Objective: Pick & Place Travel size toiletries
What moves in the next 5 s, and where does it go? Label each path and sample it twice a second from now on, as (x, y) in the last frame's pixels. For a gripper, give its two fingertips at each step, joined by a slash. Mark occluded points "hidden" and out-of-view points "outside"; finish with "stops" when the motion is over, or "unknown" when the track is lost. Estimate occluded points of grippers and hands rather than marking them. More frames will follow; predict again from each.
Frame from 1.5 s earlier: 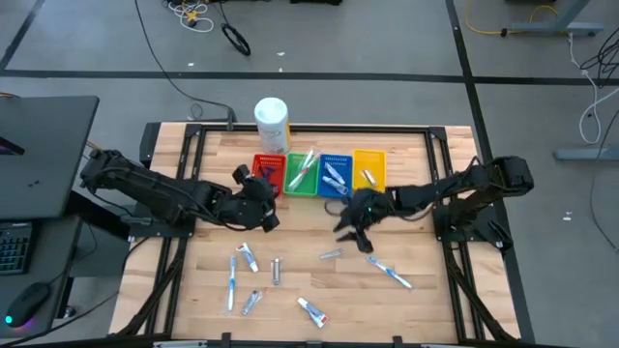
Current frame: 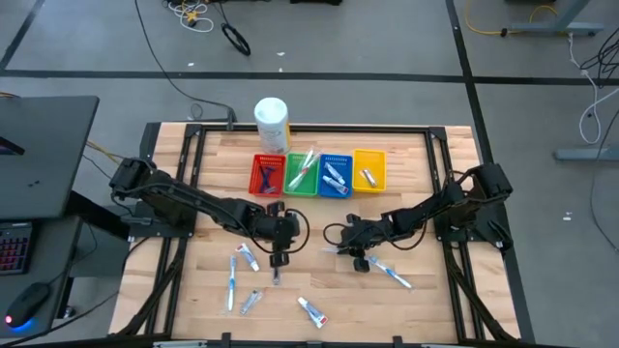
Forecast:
wrapped nail clipper: (333, 250) (344, 225) (355, 200) (367, 175) (366, 175) (366, 174) hidden hidden hidden hidden hidden
robot's left gripper: (294, 236)/(295, 243) (294, 231)/(295, 237) (287, 219)/(287, 226) (275, 205)/(276, 212) (263, 191)/(263, 199) (250, 185)/(251, 193) (243, 210)/(243, 217) (243, 223)/(243, 229) (251, 224)/(251, 231) (253, 226)/(253, 233) (235, 245)/(238, 248)
robot's right gripper: (339, 253)/(338, 250) (336, 249)/(335, 246) (359, 200)/(360, 197) (373, 169)/(375, 167) (369, 175)/(372, 172) (367, 172)/(372, 167) (351, 171)/(354, 165) (349, 173)/(352, 167) (348, 174)/(352, 168) (348, 184)/(350, 178) (350, 180)/(352, 173)

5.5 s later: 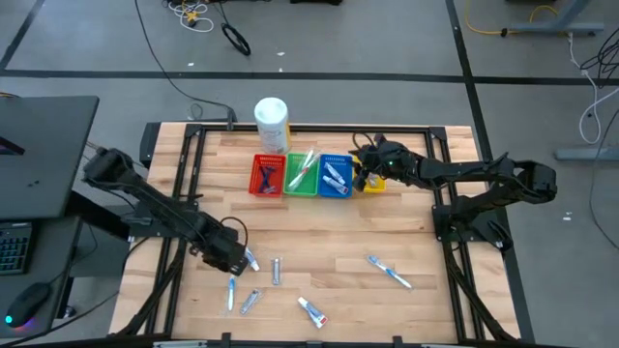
blue and white toothbrush: (231, 283) (230, 278) (229, 271) (234, 251) (238, 231) (287, 187) (299, 175) (299, 172) stops
robot's left gripper: (223, 269)/(228, 272) (228, 276)/(234, 278) (224, 266)/(229, 268) (229, 257)/(231, 258) (237, 231)/(238, 232) (290, 187)/(292, 189) (319, 160)/(320, 162) (310, 163)/(312, 165) (308, 171)/(310, 172) (302, 167)/(304, 168) (301, 166)/(304, 167)
robot's right gripper: (345, 160)/(348, 153) (342, 145)/(346, 138) (343, 144)/(347, 137) (341, 148)/(345, 141) (340, 149)/(344, 142) (340, 149)/(344, 142) (343, 147)/(347, 140) stops

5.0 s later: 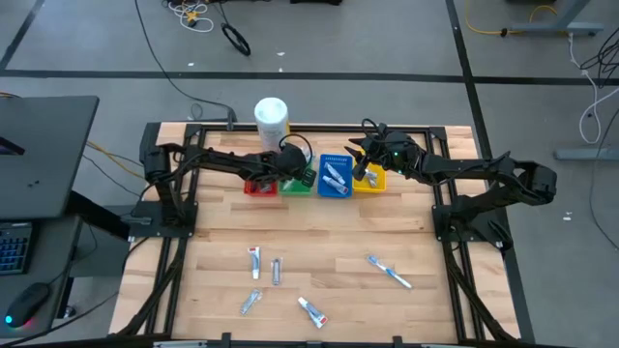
robot's left gripper: (301, 166)/(304, 167) (299, 165)/(304, 167) (293, 152)/(302, 158) (286, 162)/(293, 171) (273, 183)/(281, 193) (268, 220)/(276, 230) (255, 248)/(265, 254) (259, 262)/(269, 265) (252, 258)/(263, 260) stops
robot's right gripper: (345, 147)/(349, 140) (344, 149)/(348, 142) (343, 153)/(346, 146) (344, 159)/(347, 152) (348, 178)/(351, 172) (344, 184)/(347, 178) (338, 177)/(340, 171) (331, 162)/(334, 154) stops

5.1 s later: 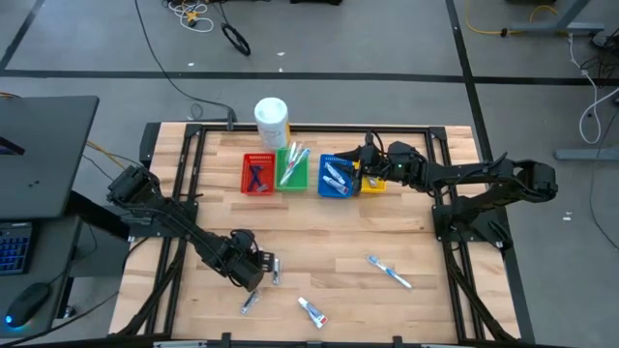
small toothpaste tube: hidden hidden hidden (299, 204) (307, 181) (311, 179) (312, 179) (312, 179) (312, 179) (316, 177) (328, 168)
robot's left gripper: (252, 259)/(262, 260) (256, 256)/(259, 257) (271, 238)/(272, 238) (299, 199)/(300, 201) (307, 178)/(309, 179) (312, 177)/(314, 179) (313, 178)/(314, 180) (313, 178)/(314, 180) (313, 178)/(314, 180) (312, 180)/(314, 182) (308, 185)/(310, 187)
robot's right gripper: (332, 164)/(334, 156) (332, 164)/(334, 156) (331, 165)/(334, 157) (330, 172)/(331, 164) (329, 183)/(329, 175) (324, 184)/(324, 176) (320, 177)/(321, 169) (318, 177)/(319, 171) (318, 175)/(318, 173) (318, 174)/(318, 173) (331, 157)/(331, 156)

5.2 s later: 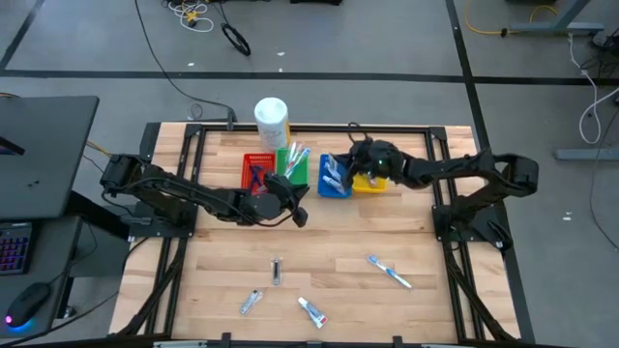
small toothpaste tube: (333, 164) (335, 172) (335, 173) (334, 173) (334, 174) (334, 176) (333, 177) (328, 178) stops
robot's left gripper: (307, 186)/(309, 188) (307, 186)/(309, 188) (308, 187)/(310, 189) (313, 198)/(314, 200) stops
robot's right gripper: (334, 158)/(334, 157) (337, 167)/(337, 166) (338, 169)/(338, 168) (335, 172)/(335, 172) (337, 173)/(338, 173) (334, 171)/(334, 171) (333, 172)/(333, 171) (334, 173)/(336, 168) (329, 181)/(329, 174) (332, 198)/(329, 191) (328, 215)/(327, 206)

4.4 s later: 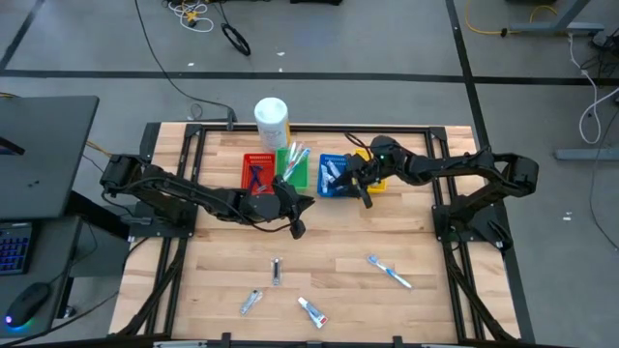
wrapped nail clipper: (277, 272) (277, 272) (277, 272) (277, 272) (277, 272) (277, 272) (277, 269) (278, 264) (284, 250) (298, 236) (311, 230)
robot's left gripper: (314, 199)/(315, 201) (314, 199)/(315, 201) (313, 195)/(315, 197) (296, 239)/(297, 242) (269, 263)/(272, 268) (269, 259)/(277, 263) (273, 265)/(282, 269) (277, 256)/(282, 259) (289, 243)/(291, 244) (297, 232)/(298, 233) (320, 218)/(321, 218)
robot's right gripper: (332, 195)/(329, 188) (326, 211)/(324, 202) (331, 226)/(329, 217) (331, 224)/(329, 215) (331, 225)/(329, 215) (332, 225)/(329, 215) (331, 225)/(329, 215) (332, 225)/(329, 215) (332, 225)/(329, 215) (326, 229)/(325, 221) (319, 230)/(317, 221)

